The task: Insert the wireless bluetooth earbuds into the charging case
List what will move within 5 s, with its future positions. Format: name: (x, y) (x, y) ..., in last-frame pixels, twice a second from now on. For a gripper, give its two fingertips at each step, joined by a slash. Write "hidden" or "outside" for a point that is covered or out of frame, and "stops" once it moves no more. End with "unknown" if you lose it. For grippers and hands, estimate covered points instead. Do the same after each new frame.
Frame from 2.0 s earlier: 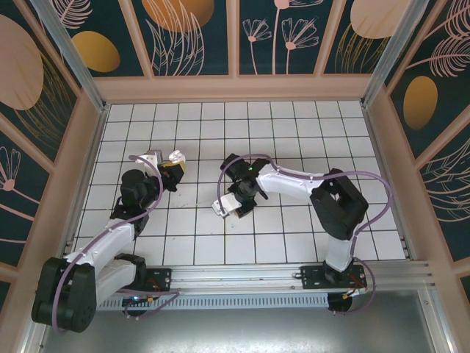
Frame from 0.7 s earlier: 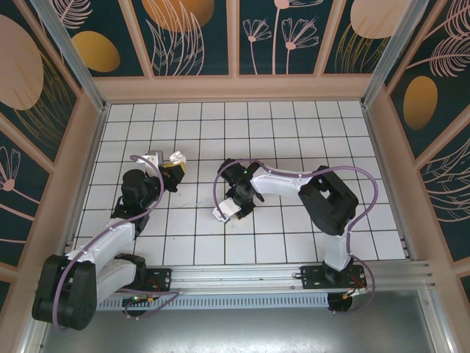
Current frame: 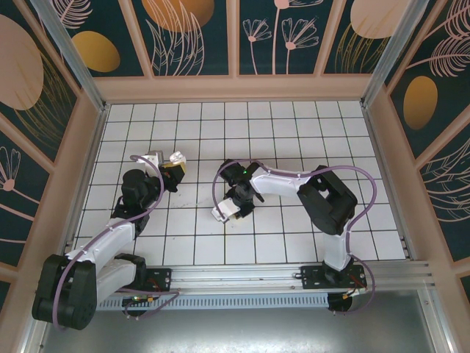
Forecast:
round white charging case: (178, 158) (181, 160) (206, 171) (222, 165) (225, 163) (225, 163) (224, 163) stops
white earbud: (234, 223) (225, 211) (228, 176) (227, 165) stops
robot's left gripper: (179, 164)/(182, 164) (182, 166)/(184, 166) (206, 175)/(208, 177) (223, 170)/(225, 173) stops
robot's right gripper: (235, 215)/(232, 212) (226, 206)/(225, 203) (230, 179)/(230, 175) (228, 167)/(229, 164) (225, 168)/(226, 165) (225, 167)/(226, 164) (226, 164)/(227, 161) (226, 167)/(227, 163) stops

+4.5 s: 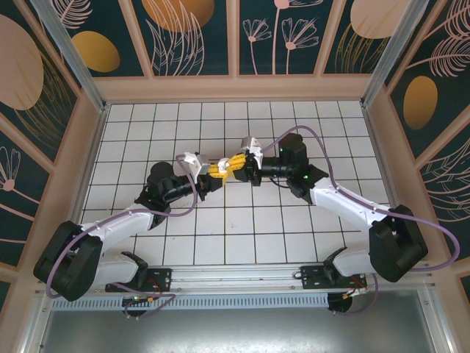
robot's right gripper: (228, 168)/(229, 164) (229, 167)/(230, 163) (231, 166)/(232, 162) (230, 175)/(230, 171) (230, 174)/(230, 170) (230, 173)/(230, 169) (228, 173)/(228, 169) (230, 174)/(230, 170) (231, 176)/(230, 172) stops

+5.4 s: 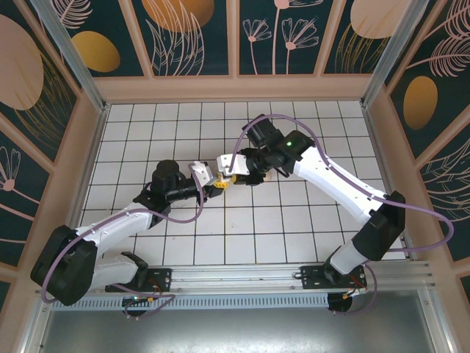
round white charging case: (225, 176) (225, 178) (225, 179) (225, 179) (226, 179) (228, 179) (228, 177) (228, 175) (232, 172) (237, 169) (240, 167)
robot's left gripper: (226, 178)/(228, 182) (226, 181)/(227, 185) (226, 181)/(228, 185) (226, 182)/(228, 186) (227, 182)/(229, 186) (228, 181)/(230, 185) (229, 177)/(231, 181) (230, 176)/(231, 181) (230, 177)/(232, 182) (236, 164)/(238, 167) (239, 171)/(242, 171)
robot's right gripper: (232, 179)/(232, 175) (231, 181)/(230, 177) (234, 182)/(232, 178) (233, 182)/(232, 178) (232, 182)/(230, 177) (231, 182)/(229, 176) (233, 182)/(230, 169) (233, 181)/(231, 162) (233, 183)/(231, 168) (251, 181)/(255, 167) (269, 165)/(279, 163)

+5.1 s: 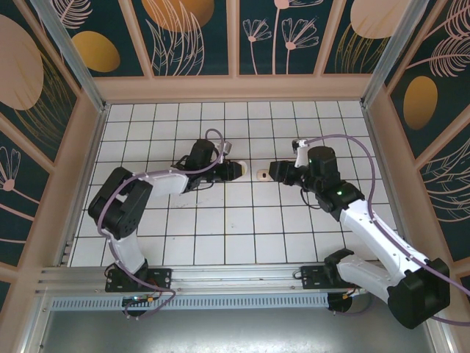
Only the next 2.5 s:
robot's left gripper: (240, 172)/(243, 171) (239, 175)/(244, 174) (219, 172)/(238, 167) (136, 155)/(162, 146) (125, 164)/(151, 157) (118, 167)/(144, 159)
robot's right gripper: (270, 165)/(281, 165) (273, 165)/(283, 167) (277, 161)/(292, 164) (320, 160)/(347, 166) (328, 167)/(353, 173) (322, 161)/(346, 164)

